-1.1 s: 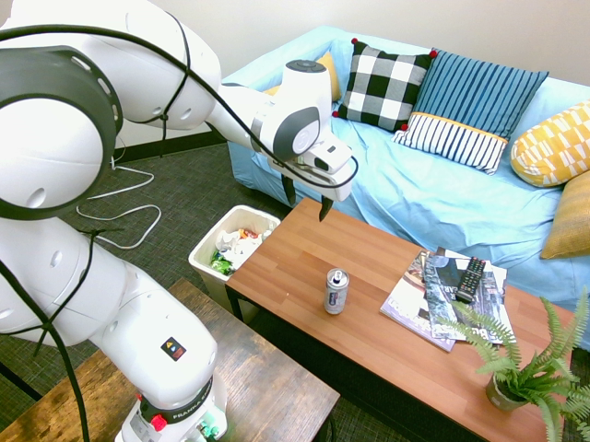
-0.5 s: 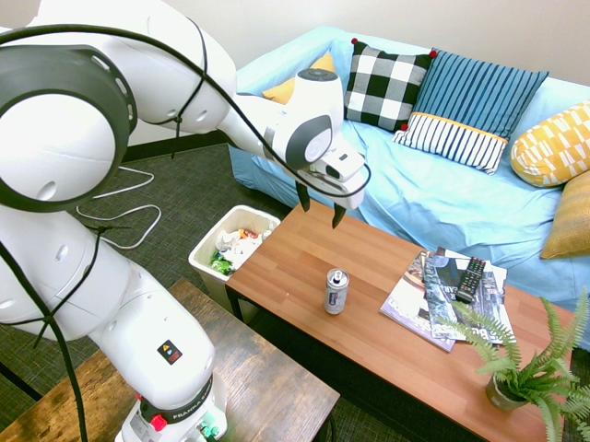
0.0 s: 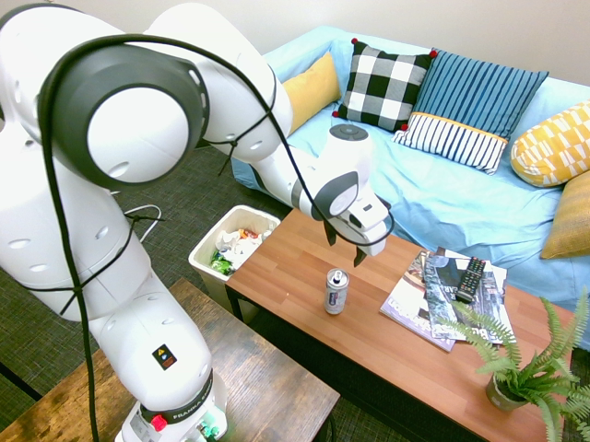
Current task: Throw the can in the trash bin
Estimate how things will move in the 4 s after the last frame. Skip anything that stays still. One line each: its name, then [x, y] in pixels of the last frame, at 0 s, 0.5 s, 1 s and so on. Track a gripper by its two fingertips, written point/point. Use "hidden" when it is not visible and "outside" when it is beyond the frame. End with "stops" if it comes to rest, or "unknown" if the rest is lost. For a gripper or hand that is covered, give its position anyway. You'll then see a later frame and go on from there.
silver drink can: [336, 292] [336, 292] [336, 292] [336, 292] [336, 292] [336, 292] [326, 273] [294, 234] [250, 209]
gripper: [357, 261]/[334, 242] [355, 271]/[335, 250] [356, 276]/[335, 255] [357, 287]/[338, 266] [355, 292]/[337, 271] [351, 294]/[333, 273] [342, 292]/[331, 278] [294, 223]/[284, 216] [251, 206]/[242, 202]

